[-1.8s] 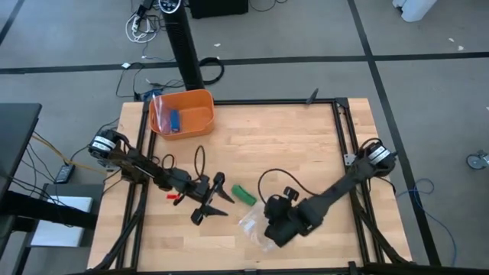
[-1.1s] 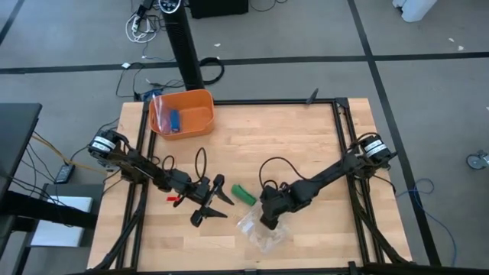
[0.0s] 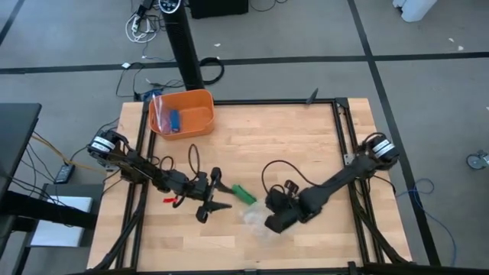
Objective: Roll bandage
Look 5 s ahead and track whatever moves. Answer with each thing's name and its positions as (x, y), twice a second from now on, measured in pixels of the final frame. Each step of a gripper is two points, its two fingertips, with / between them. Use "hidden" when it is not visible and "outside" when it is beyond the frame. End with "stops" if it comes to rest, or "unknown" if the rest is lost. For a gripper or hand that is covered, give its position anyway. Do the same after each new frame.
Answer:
clear plastic zip bag: (264, 220) (256, 207) (255, 203) (256, 207) (259, 212) (261, 212) (263, 212) (265, 209) stops
robot's left gripper: (236, 195)/(232, 207) (233, 189)/(229, 202) (234, 189)/(231, 203) (233, 196)/(233, 196) (239, 194)/(239, 194) (245, 200)/(245, 200) (254, 202)/(254, 203) stops
robot's right gripper: (271, 203)/(271, 203) (273, 196)/(273, 196) (272, 191)/(272, 191) (270, 197)/(270, 196) (268, 208)/(271, 198) (261, 200)/(261, 199) (268, 204)/(268, 204) (271, 206)/(271, 206) (271, 205)/(271, 205) (271, 206)/(271, 205) (271, 213)/(272, 206)

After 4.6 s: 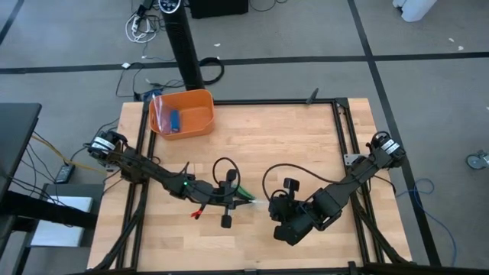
clear plastic zip bag: (265, 209) (265, 208) (266, 209) (265, 210) (264, 210) (263, 210) (260, 209) (257, 208) (254, 208) (253, 208) (250, 208)
robot's right gripper: (271, 208)/(271, 204) (271, 216)/(272, 208) (271, 209)/(271, 208) (271, 204)/(271, 204) (269, 206)/(269, 205) (269, 207)/(269, 207) (267, 204)/(268, 203) (265, 209)/(266, 204) (267, 201)/(267, 201) (258, 208)/(258, 205) (266, 210)/(267, 203)

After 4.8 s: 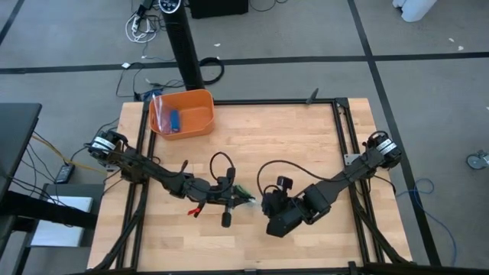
clear plastic zip bag: (252, 208) (248, 208) (245, 209) (245, 209) (251, 216) (256, 206) (249, 201) (249, 199) (248, 198) stops
robot's left gripper: (255, 199)/(255, 199) (248, 201)/(248, 201) (248, 199)/(248, 199) (248, 200)/(248, 200) (248, 202)/(248, 202) (241, 194)/(241, 194) (235, 189)/(235, 189) (236, 191)/(236, 191) (246, 196)/(246, 196) stops
robot's right gripper: (264, 207)/(266, 200) (259, 204)/(260, 200) (250, 208)/(250, 208) (245, 214)/(245, 209) (253, 218)/(254, 206) (277, 213)/(280, 200) (268, 211)/(271, 201) (266, 208)/(266, 208) (257, 200)/(257, 200) (250, 198)/(250, 198) (253, 200)/(253, 200)

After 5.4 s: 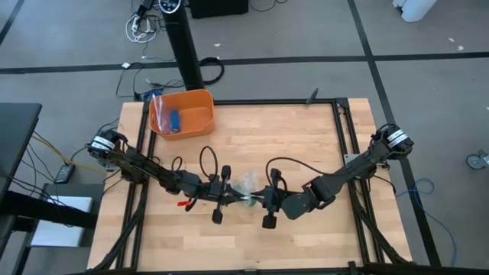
clear plastic zip bag: (247, 189) (251, 193) (254, 197) (255, 188) (254, 171) (251, 164) (248, 163) (244, 163) (243, 163) (241, 162) (238, 162)
green bandage roll: (244, 195) (244, 195) (244, 195) (244, 195) (244, 195) (244, 195) (245, 194) (245, 194) (251, 180) (256, 169) (256, 169)
robot's left gripper: (248, 198)/(248, 198) (248, 194)/(248, 194) (248, 182)/(248, 182) (248, 175)/(248, 175) (242, 164)/(242, 164) (232, 160)/(232, 160) stops
robot's right gripper: (249, 194)/(249, 194) (256, 203)/(256, 202) (263, 207)/(265, 197) (272, 209)/(276, 194) (263, 214)/(269, 200) (249, 206)/(258, 192) (249, 203)/(253, 195) (251, 205)/(251, 203) (264, 178)/(265, 177) stops

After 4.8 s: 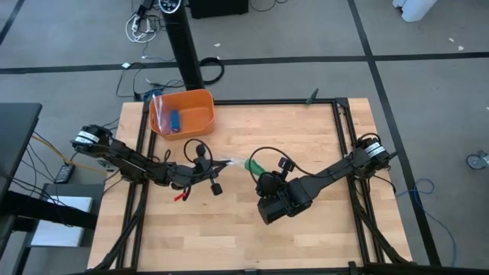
clear plastic zip bag: (238, 161) (237, 163) (237, 163) (237, 166) (238, 168) (238, 169) (242, 173) (246, 177) (237, 175) (238, 180) (240, 185)
green bandage roll: (256, 169) (257, 170) (254, 170) (245, 173) (241, 172) (239, 170) (241, 173) (247, 180) (242, 180) (243, 186) (244, 192)
robot's left gripper: (231, 162)/(231, 162) (234, 162)/(234, 162) (236, 160)/(236, 160) (238, 161)/(238, 161) (240, 167)/(240, 167) (240, 171)/(240, 171) (238, 173)/(238, 173) (236, 172)/(236, 172) (224, 166)/(224, 166) stops
robot's right gripper: (266, 175)/(267, 174) (267, 176)/(267, 175) (267, 175)/(267, 174) (257, 180)/(257, 179) (256, 176)/(256, 175) (253, 176)/(253, 174) (250, 176)/(250, 175) (256, 190)/(261, 174) (266, 195)/(273, 183) (250, 193)/(252, 189) (250, 190)/(250, 190)

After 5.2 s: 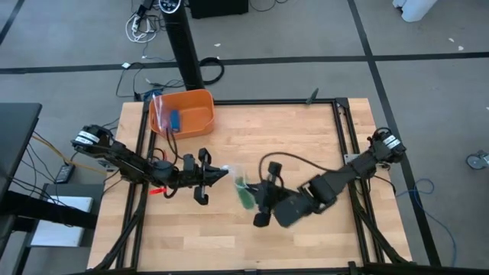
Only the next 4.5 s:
robot's left gripper: (227, 171)/(227, 171) (228, 175)/(228, 175) (231, 178)/(231, 178) (239, 183)/(239, 183) (242, 184)/(242, 184) stops
robot's right gripper: (244, 185)/(244, 185) (260, 183)/(260, 183) (266, 190)/(267, 184) (245, 191)/(247, 182) (242, 189)/(243, 181) (241, 185)/(241, 183) (246, 185)/(246, 184) (256, 189)/(256, 188) (267, 193)/(267, 192) (274, 194)/(274, 193)

